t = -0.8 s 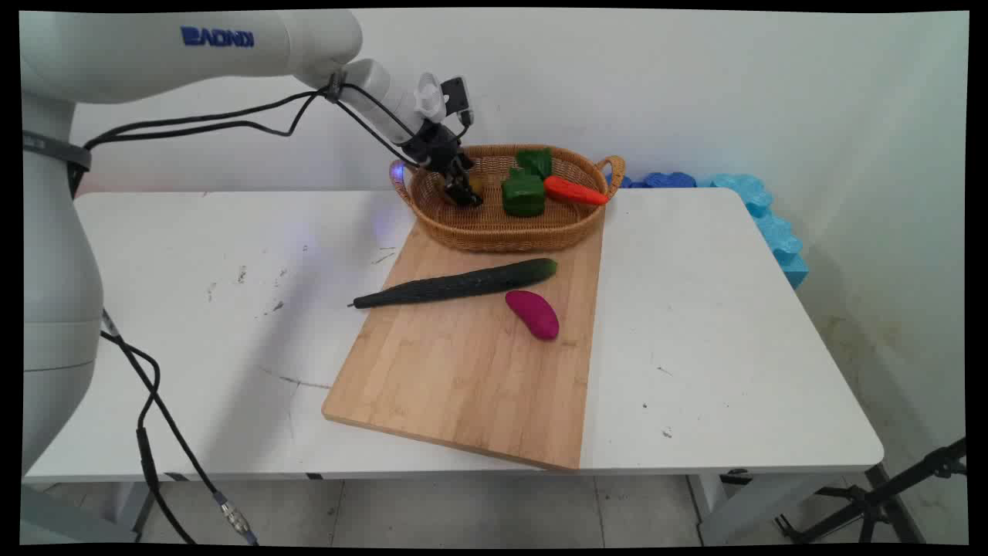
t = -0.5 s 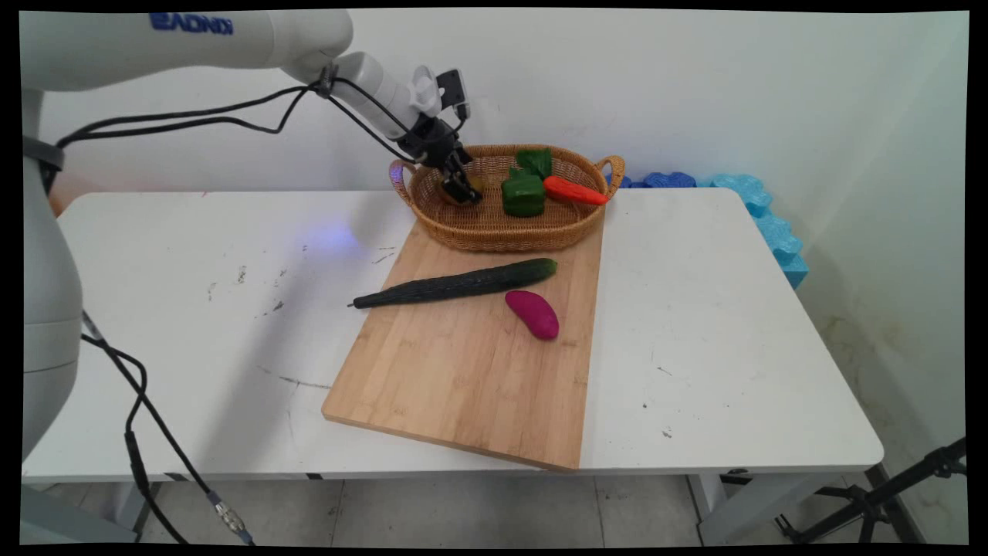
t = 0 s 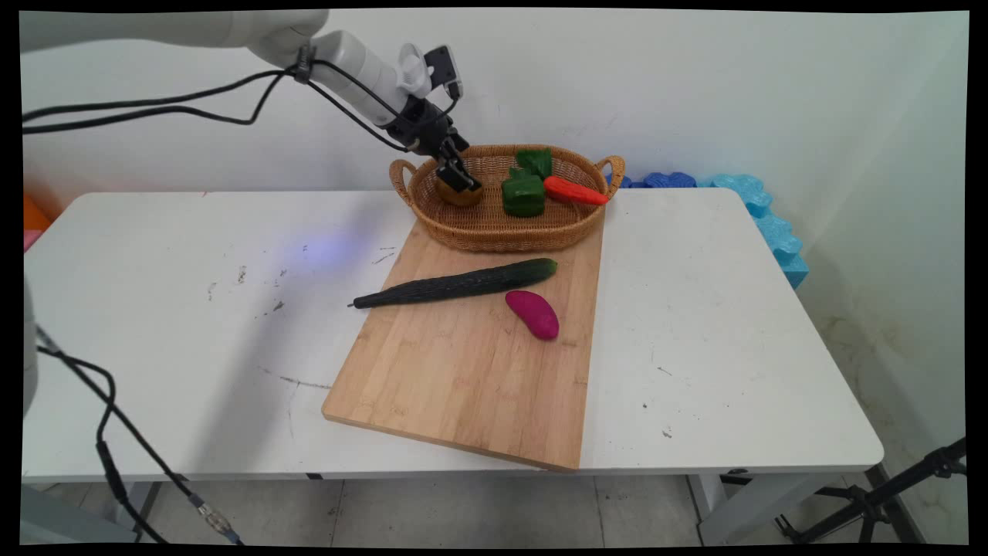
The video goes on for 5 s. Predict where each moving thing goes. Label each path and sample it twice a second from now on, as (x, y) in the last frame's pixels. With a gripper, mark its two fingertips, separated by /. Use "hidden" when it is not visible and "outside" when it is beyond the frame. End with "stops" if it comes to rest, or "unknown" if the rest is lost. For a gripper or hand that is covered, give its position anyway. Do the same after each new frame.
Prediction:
dark green cucumber: (459, 284) (459, 284) (459, 284) (459, 284) (459, 284) (459, 284) (459, 284) (459, 287) (461, 271) (468, 236) (470, 215)
black robot gripper: (468, 191)/(479, 182) (462, 197)/(471, 188) (452, 230)/(463, 221) (444, 259)/(454, 248) (435, 287)/(446, 275) (437, 297)/(446, 283) (438, 307)/(446, 290) (438, 310)/(446, 296) (438, 296)/(446, 281) (441, 262)/(449, 248) (444, 239)/(451, 225)

